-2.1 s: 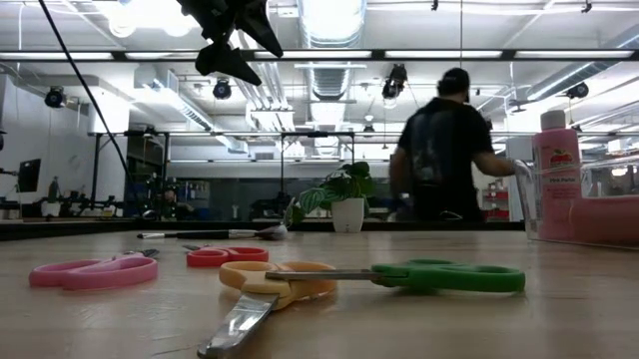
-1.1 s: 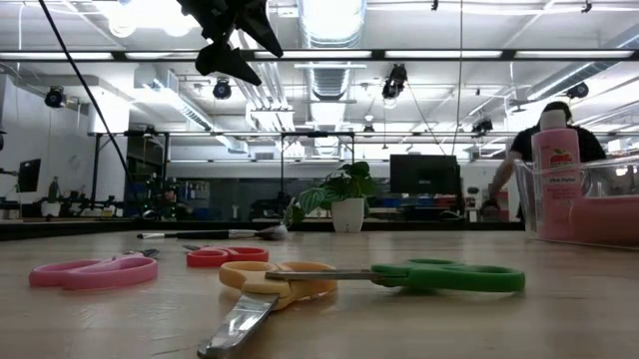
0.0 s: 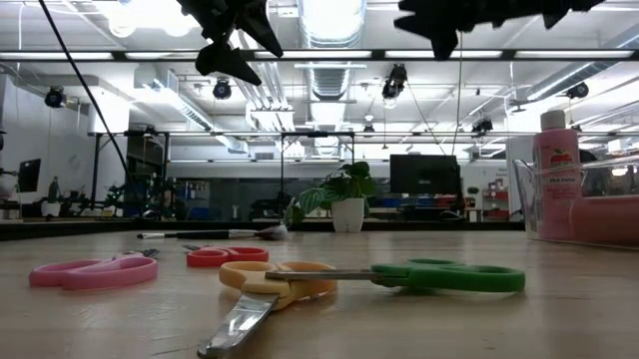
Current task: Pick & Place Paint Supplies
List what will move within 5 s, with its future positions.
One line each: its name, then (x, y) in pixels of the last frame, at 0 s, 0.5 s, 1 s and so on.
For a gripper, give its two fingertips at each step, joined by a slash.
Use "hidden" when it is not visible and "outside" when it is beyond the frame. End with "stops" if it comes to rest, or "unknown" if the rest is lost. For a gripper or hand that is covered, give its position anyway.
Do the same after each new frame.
robot's right gripper: (397, 6)/(393, 22) (394, 27)/(389, 41) (382, 59)/(379, 72) (375, 85)/(373, 97) (372, 106)/(370, 117) (371, 155)/(369, 163) (382, 147)/(374, 158) (418, 106)/(411, 119) (486, 64)/(475, 82) (534, 50)/(519, 69) (556, 16)/(538, 37)

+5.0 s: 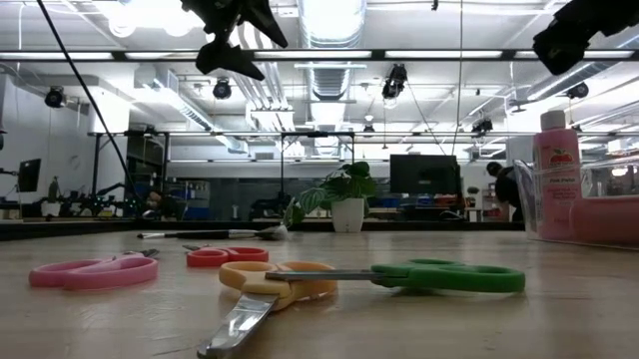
large black-handled paintbrush: (235, 234) (235, 234) (235, 234) (235, 234) (235, 234) (235, 234) (235, 234) (235, 234) (235, 234) (239, 234) (258, 227)
robot's left gripper: (263, 79)/(285, 47) (263, 79)/(285, 47) (262, 79)/(285, 49) (262, 79)/(285, 49) (240, 86)/(257, 58) (246, 141)/(249, 127) (240, 200)/(239, 199) (224, 228)/(221, 231) (214, 245)/(212, 249) (223, 244)/(223, 244) (237, 237)/(238, 237)
robot's right gripper: (554, 19)/(536, 39) outside outside stops

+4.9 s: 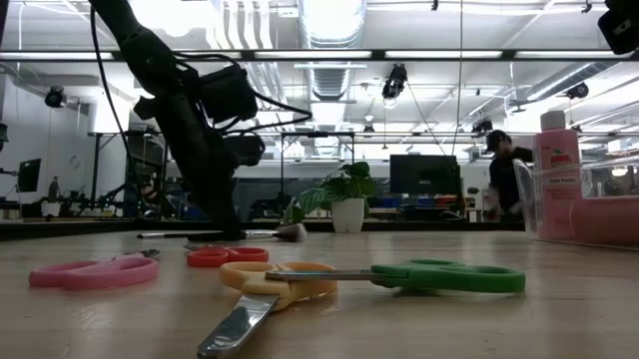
large black-handled paintbrush: (250, 235) (310, 173) (398, 79) (544, 94) (570, 176) (572, 222) (579, 257) (580, 264) stops
robot's left gripper: (235, 239)/(235, 239) (294, 179)/(295, 178) (379, 93)/(380, 90) (501, 114)/(504, 110) (542, 186)/(546, 182) (534, 227)/(538, 224) (527, 232)/(547, 215) (465, 46)/(477, 16) outside outside outside

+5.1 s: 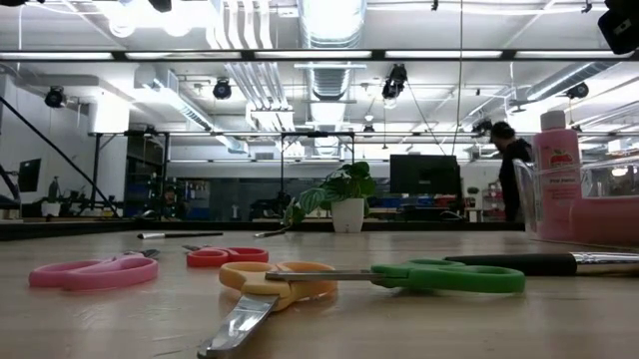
robot's left gripper: outside outside (164, 96)/(149, 86) (155, 107)/(138, 99) stops
robot's right gripper: outside/(607, 3) outside/(607, 3) outside/(607, 3) outside outside outside/(496, 9) outside/(485, 19) (587, 61)/(562, 86) (607, 160)/(573, 171) (633, 260)/(592, 254) (634, 298)/(605, 290)

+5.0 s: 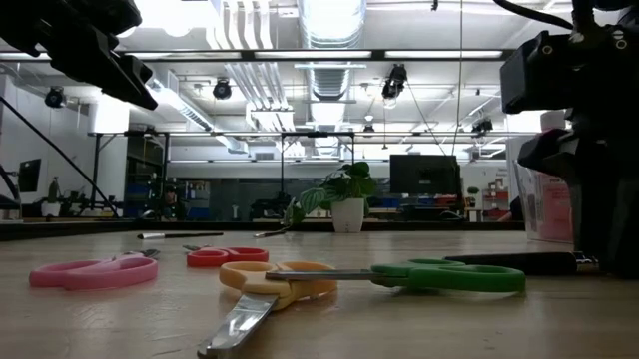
large black-handled paintbrush: (580, 264) (579, 248) (590, 204) (598, 258) (598, 258) (598, 258) (598, 258) (594, 257) (590, 256) hidden hidden
robot's right gripper: (634, 298)/(605, 290) (620, 289)/(610, 286) (599, 110)/(596, 113) outside (593, 104)/(583, 110) (606, 215)/(559, 215) (607, 275)/(560, 269) (573, 275)/(563, 273) (568, 275)/(558, 272) (558, 237)/(549, 237) (539, 57)/(534, 68)

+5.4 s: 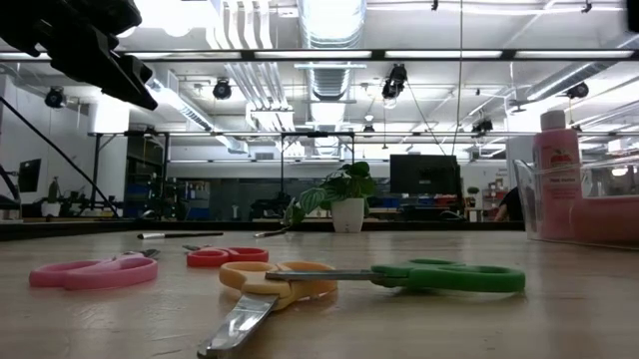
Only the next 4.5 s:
robot's right gripper: outside outside outside outside outside outside outside outside outside/(437, 12) outside/(439, 7)

